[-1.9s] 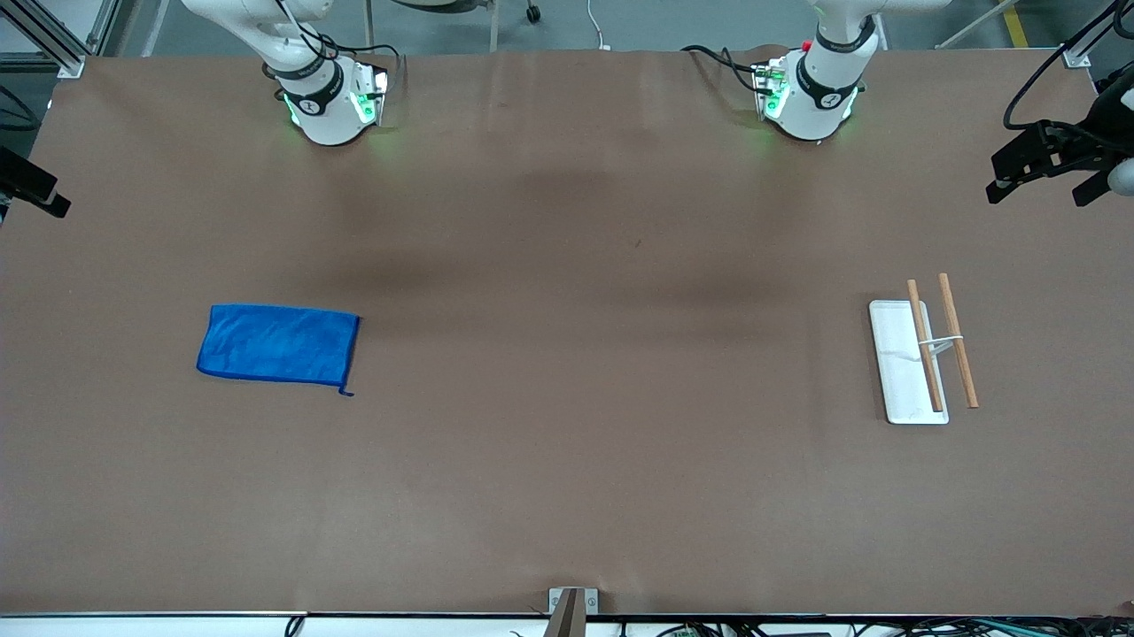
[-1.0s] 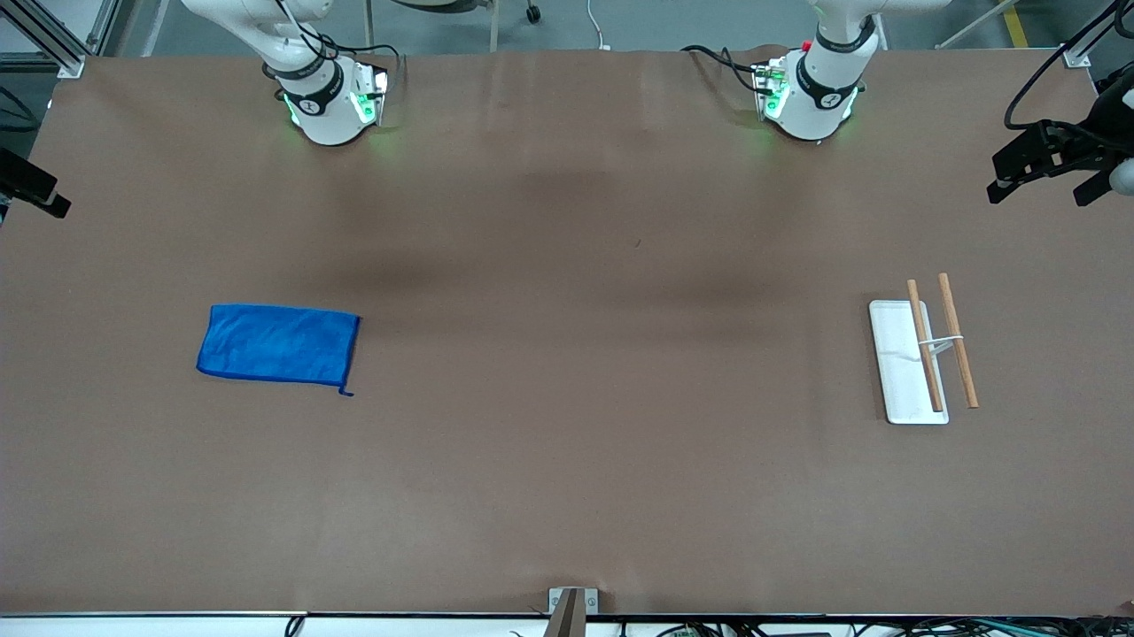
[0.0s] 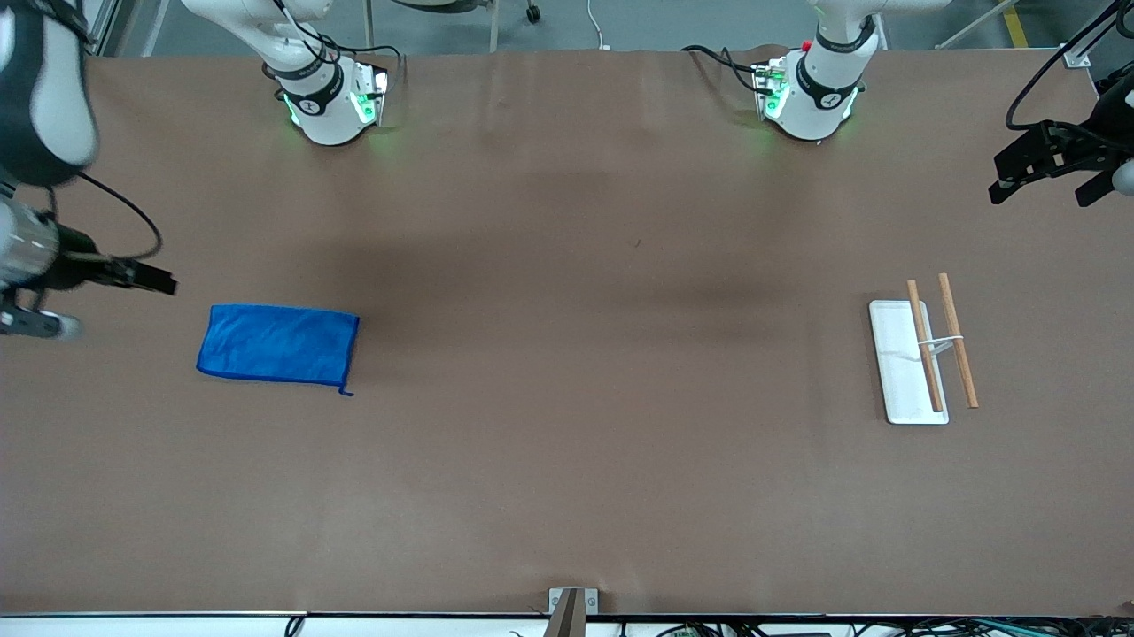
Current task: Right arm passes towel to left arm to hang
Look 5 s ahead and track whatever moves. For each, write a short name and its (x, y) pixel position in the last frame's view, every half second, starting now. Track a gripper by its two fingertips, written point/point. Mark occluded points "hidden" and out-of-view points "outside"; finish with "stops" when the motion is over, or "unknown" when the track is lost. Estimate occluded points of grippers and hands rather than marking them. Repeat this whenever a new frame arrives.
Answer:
blue towel: (278, 345) (278, 345) (278, 345) (278, 345) (279, 342) (280, 339) (302, 333) (350, 334) (464, 301) (577, 264) (654, 229)
robot's left gripper: (996, 198)/(1075, 200) (997, 198)/(1076, 200) (996, 199)/(1075, 200) (996, 199)/(1075, 200) (996, 199)/(1075, 200) (996, 199)/(1075, 201) (997, 200)/(1077, 202) (992, 203)/(1071, 205) (969, 205)/(1043, 212) (895, 199)/(948, 218) (855, 150)/(873, 183)
robot's right gripper: (108, 276)/(168, 285) (195, 319)/(245, 322) (241, 323)/(285, 326) (260, 329)/(300, 332) (275, 334)/(285, 335) (268, 322)/(270, 322) (282, 315)/(284, 315) (337, 318)/(338, 318) (455, 292)/(456, 292) (572, 240)/(572, 239) (660, 200)/(660, 198)

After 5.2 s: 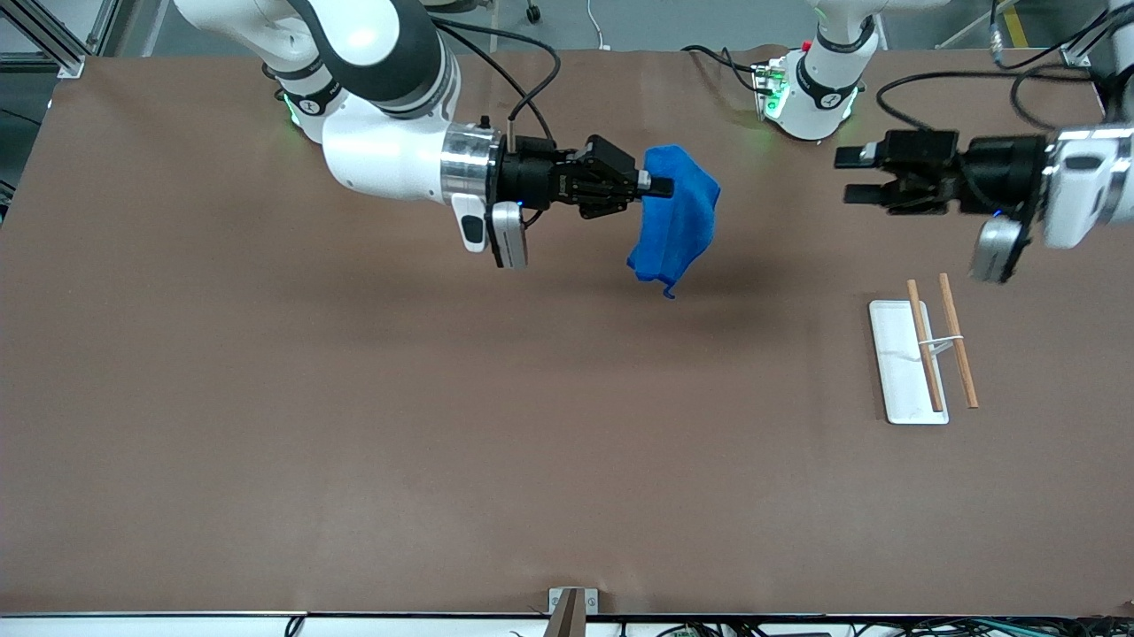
blue towel: (675, 218) (678, 216) (679, 216) (680, 219) (694, 250) (708, 280) (723, 310) (822, 331) (922, 351) (970, 354) (965, 345)
robot's left gripper: (835, 160)/(844, 192) (788, 182)/(781, 208) (722, 215)/(718, 234) (688, 232)/(686, 248) (686, 241)/(686, 246) (710, 256)/(710, 256) (770, 299)/(770, 300) (871, 350)/(872, 350) (994, 353)/(994, 353) (1074, 335)/(1074, 334) (1043, 330)/(1044, 330)
robot's right gripper: (674, 191)/(674, 190) (680, 189)/(681, 188) (680, 191)/(681, 190) (683, 190)/(683, 189) (684, 189)/(684, 188) (684, 190)/(684, 188) (619, 260)/(633, 233) (456, 344)/(481, 317) (307, 356)/(356, 344) (124, 315)/(187, 320) (4, 203)/(76, 216)

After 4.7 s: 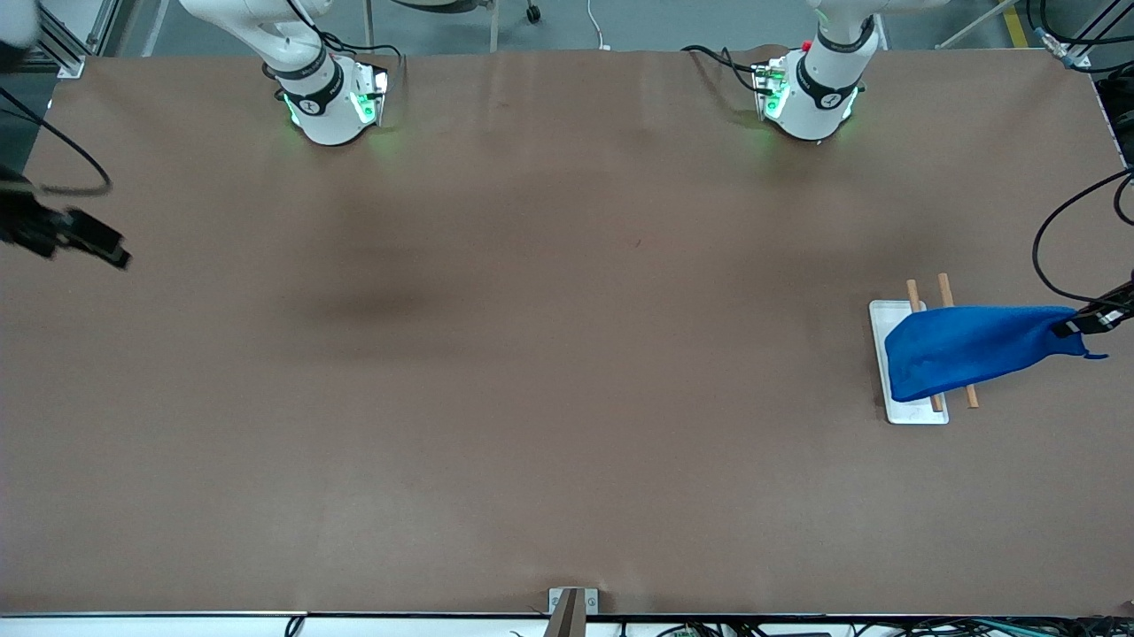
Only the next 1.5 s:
blue towel: (973, 349) (957, 342) (927, 345) (925, 345)
robot's left gripper: (1059, 331)/(1060, 330) (1042, 329)/(1049, 322) (1058, 351)/(1090, 329) (1024, 321)/(1088, 314)
robot's right gripper: (59, 256)/(127, 265) outside/(66, 204) stops

